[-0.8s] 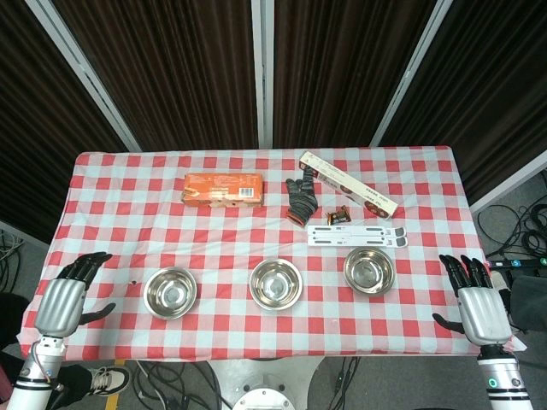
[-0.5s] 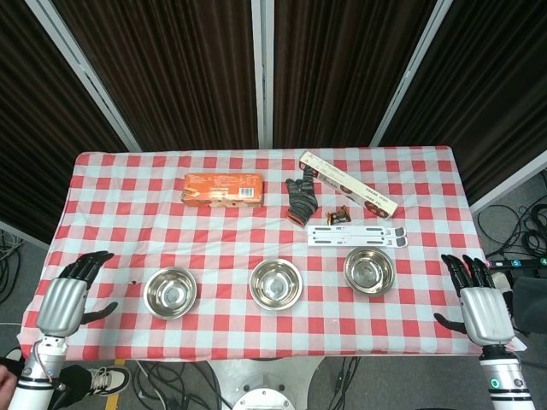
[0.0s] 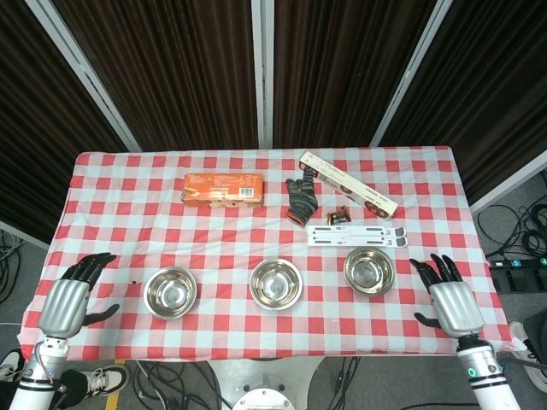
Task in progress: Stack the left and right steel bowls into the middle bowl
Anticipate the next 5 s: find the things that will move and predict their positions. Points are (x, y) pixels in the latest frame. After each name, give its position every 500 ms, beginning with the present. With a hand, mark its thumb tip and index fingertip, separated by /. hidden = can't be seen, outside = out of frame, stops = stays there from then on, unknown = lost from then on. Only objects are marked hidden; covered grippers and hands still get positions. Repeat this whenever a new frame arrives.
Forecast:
steel bowl: (369, 271) (369, 271) (369, 271) (371, 270) (371, 268) (353, 258) (329, 248) (297, 267) (272, 284) (276, 287) (276, 287)
left robot hand: (119, 306)/(115, 255) (115, 305)/(111, 255) (112, 305)/(109, 256) (113, 306)/(109, 257) (113, 306)/(109, 257) (112, 305)/(107, 256) (110, 304)/(104, 255) (106, 305)/(98, 255) (102, 306)/(94, 256) (112, 310)/(106, 260) (150, 331)/(162, 287)
right robot hand: (415, 314)/(410, 260) (390, 305)/(383, 262) (372, 299)/(365, 267) (367, 295)/(361, 271) (362, 290)/(357, 268) (349, 281)/(344, 262) (330, 273)/(326, 256) (306, 287)/(298, 270) (292, 300)/(277, 276) (322, 301)/(292, 250) (361, 283)/(346, 219)

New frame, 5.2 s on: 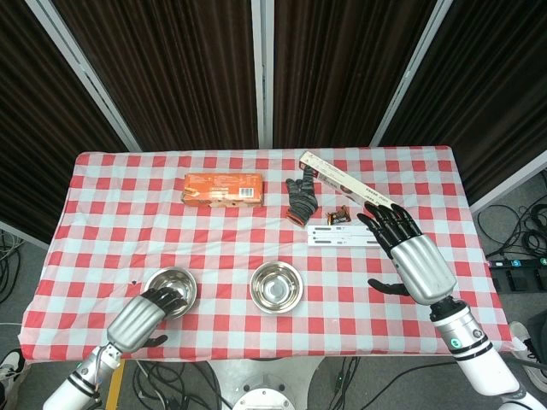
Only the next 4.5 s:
steel bowl: (170, 293) (170, 293) (170, 293) (172, 290) (187, 285) (235, 278) (260, 282) (279, 287) stops
left robot hand: (167, 337)/(185, 302) (165, 328)/(178, 297) (168, 321)/(179, 298) (170, 317)/(186, 297) (183, 312)/(199, 293) (229, 305)/(245, 287) (252, 307)/(269, 289) (256, 306)/(273, 284) (214, 289)/(230, 260) (163, 275)/(176, 237)
right robot hand: (369, 281)/(358, 215) (369, 282)/(359, 216) (371, 280)/(361, 214) (374, 278)/(366, 212) (382, 277)/(376, 210) (388, 268)/(391, 196) (391, 267)/(394, 196) (392, 267)/(397, 197) (393, 274)/(395, 206) (395, 284)/(392, 218)

